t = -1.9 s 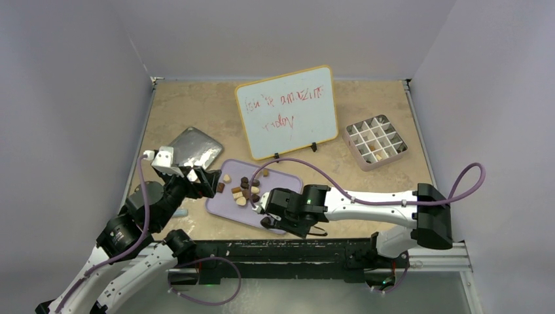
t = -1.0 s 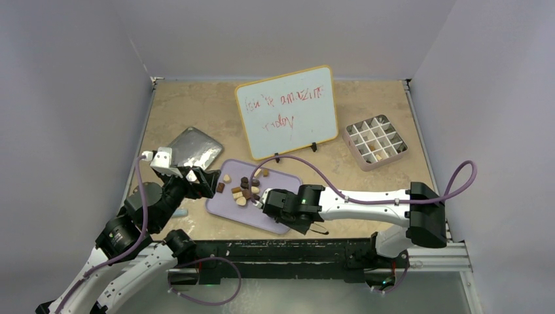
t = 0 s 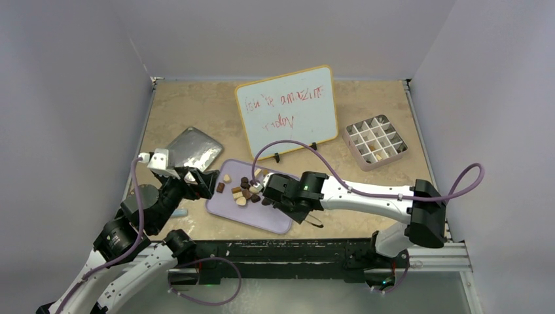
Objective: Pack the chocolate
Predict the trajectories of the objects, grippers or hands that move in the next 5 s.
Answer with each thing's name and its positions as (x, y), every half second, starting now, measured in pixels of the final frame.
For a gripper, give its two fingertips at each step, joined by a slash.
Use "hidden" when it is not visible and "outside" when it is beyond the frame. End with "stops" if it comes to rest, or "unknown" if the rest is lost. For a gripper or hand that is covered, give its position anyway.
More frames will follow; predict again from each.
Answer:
black-tipped metal tongs: (293, 213) (290, 213) (287, 213) (288, 212) (290, 212) (294, 210) (298, 200) (319, 172) (352, 160) (380, 152) (380, 153)
robot's right gripper: (297, 216)/(300, 211) (293, 216)/(298, 208) (291, 217)/(295, 208) (292, 215)/(296, 207) (295, 215)/(298, 209) (297, 212)/(300, 207) (300, 204)/(304, 200) (319, 177)/(324, 174) (371, 153)/(377, 154) (379, 160)/(384, 161) (378, 160)/(385, 162)

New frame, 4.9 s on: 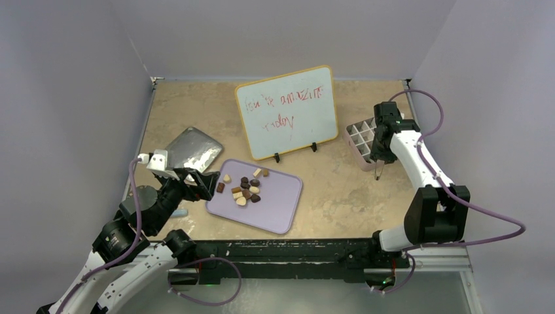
black-tipped metal tongs: (380, 153) (379, 153) (364, 149) (326, 162) (292, 187) (272, 206) (266, 215) (268, 216) (265, 215) (261, 214) (266, 212)
robot's left gripper: (191, 167)/(218, 172) (193, 167)/(220, 171) (195, 167)/(222, 171) (193, 166)/(220, 170) (188, 167)/(216, 169) (181, 167)/(208, 168) stops
robot's right gripper: (378, 160)/(385, 162) (377, 160)/(385, 161) (366, 153)/(375, 154) (322, 169)/(329, 166) (288, 202)/(294, 196) (271, 215)/(275, 208) (269, 219)/(274, 212) (274, 220)/(279, 213) (271, 219)/(275, 211) (267, 218)/(271, 212) (271, 217)/(274, 212)

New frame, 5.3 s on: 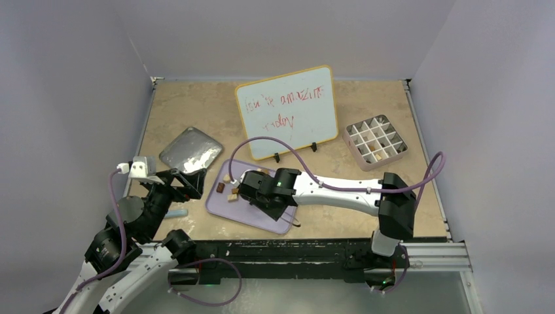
black-tipped metal tongs: (270, 211) (300, 182) (347, 159) (382, 150) (389, 149) (381, 150) (357, 156) (331, 163) (291, 193) (270, 208) (271, 204)
robot's left gripper: (177, 168)/(204, 168) (189, 167)/(216, 169) (204, 169)/(230, 175) (205, 169)/(231, 176) (206, 168)/(231, 176) (204, 168)/(230, 175) (204, 167)/(230, 174) (206, 170)/(233, 174) (189, 167)/(216, 169) (180, 167)/(207, 168) (177, 168)/(204, 168)
robot's right gripper: (275, 213)/(278, 208) (298, 186)/(302, 183) (344, 159)/(350, 158) (388, 155)/(394, 156) (384, 155)/(391, 157) (384, 155)/(392, 157) (376, 149)/(384, 151) (330, 170)/(338, 168) (292, 202)/(297, 196) (275, 212)/(280, 204) (276, 209)/(281, 201)

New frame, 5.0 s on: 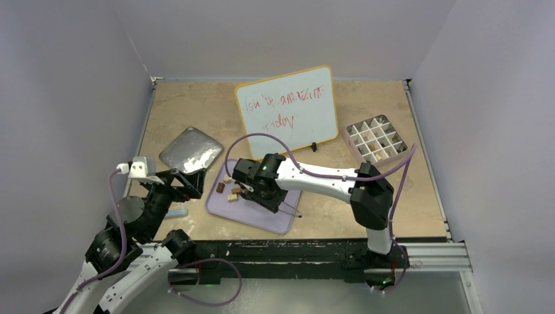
black-tipped metal tongs: (271, 204) (268, 200) (272, 200) (271, 202) (271, 203) (271, 202) (278, 198) (307, 178) (346, 161) (357, 156) (359, 157)
robot's right gripper: (276, 209)/(281, 201) (274, 206)/(279, 198) (280, 207)/(284, 199) (276, 206)/(280, 198) (278, 209)/(282, 202) (278, 207)/(281, 202) (279, 203)/(282, 198) (313, 180)/(317, 176) (352, 159)/(357, 158) (359, 161)/(364, 161) (361, 165)/(366, 164)

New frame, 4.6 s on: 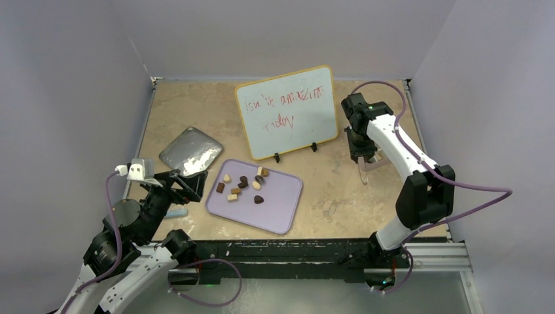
black-tipped metal tongs: (358, 156) (360, 158) (358, 156) (353, 155) (326, 168) (323, 181) (327, 192) (329, 197) (329, 197) (327, 197) (306, 194)
robot's left gripper: (180, 169)/(205, 170) (180, 169)/(205, 170) (180, 169)/(205, 170) (180, 168)/(206, 170) (204, 169)/(229, 171) (207, 169)/(232, 171) (203, 168)/(229, 170) (203, 168)/(229, 170) (203, 168)/(229, 170) (208, 168)/(233, 170) (235, 164)/(257, 167)
robot's right gripper: (359, 161)/(364, 160) (360, 164)/(367, 164) (361, 164)/(369, 163) (350, 159)/(357, 158) (315, 174)/(320, 171) (327, 196)/(334, 194) (326, 201)/(334, 199) (324, 202)/(336, 200) (324, 200)/(335, 199) (324, 200)/(330, 199) (295, 197)/(301, 194)

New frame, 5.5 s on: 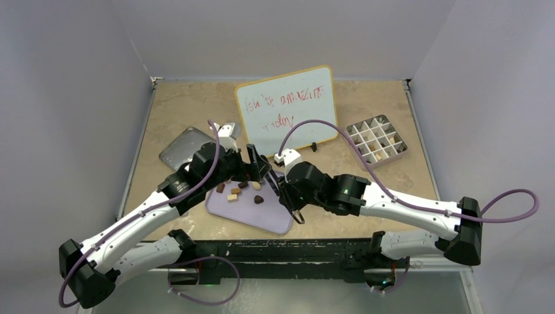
black-tipped metal tongs: (283, 191) (287, 190) (287, 188) (281, 186) (275, 186) (272, 184) (272, 181) (272, 184) (275, 185) stops
robot's left gripper: (248, 164)/(270, 166) (243, 173)/(264, 173) (238, 180)/(260, 180) (225, 169)/(248, 172) (196, 166)/(225, 168) (189, 166)/(218, 167) stops
robot's right gripper: (281, 199)/(286, 195) (285, 196)/(291, 192) (287, 191)/(293, 187) (280, 195)/(287, 189) (271, 195)/(278, 189) (273, 193)/(278, 187) (273, 187)/(279, 182) (270, 190)/(275, 185) (274, 193)/(279, 188) stops

